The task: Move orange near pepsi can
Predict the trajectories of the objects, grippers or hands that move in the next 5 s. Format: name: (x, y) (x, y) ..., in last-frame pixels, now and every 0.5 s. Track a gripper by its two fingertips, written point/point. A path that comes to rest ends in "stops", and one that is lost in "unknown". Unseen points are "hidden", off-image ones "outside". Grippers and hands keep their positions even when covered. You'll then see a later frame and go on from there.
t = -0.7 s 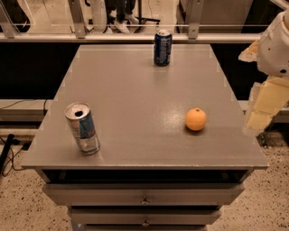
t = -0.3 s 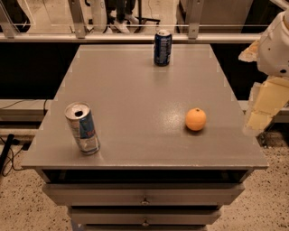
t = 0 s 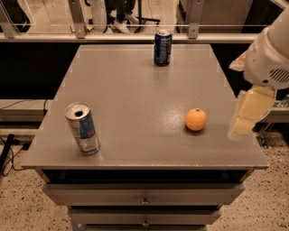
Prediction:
orange: (196, 120) (196, 120) (196, 120) (195, 118) (192, 114) (194, 96) (195, 78) (197, 61) (198, 45) (187, 54) (177, 62)
robot gripper: (233, 137)/(231, 67) (209, 139)/(214, 81) (194, 140)/(201, 95) (187, 137)/(193, 106) (184, 125)/(187, 111) (185, 107)/(188, 94) (186, 89)/(189, 76) (187, 71)/(190, 59) (188, 55)/(191, 44) (178, 62)/(181, 53) (168, 68)/(172, 59)

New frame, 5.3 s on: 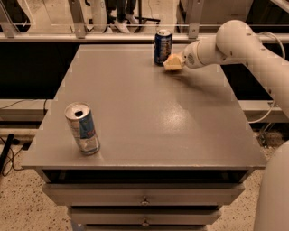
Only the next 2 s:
orange: (174, 61) (172, 60) (170, 60) (168, 61) (165, 63)
robot gripper: (165, 67)/(168, 58) (163, 66)/(166, 58) (162, 65)/(165, 57) (158, 68)/(165, 54) (154, 71)/(166, 50)

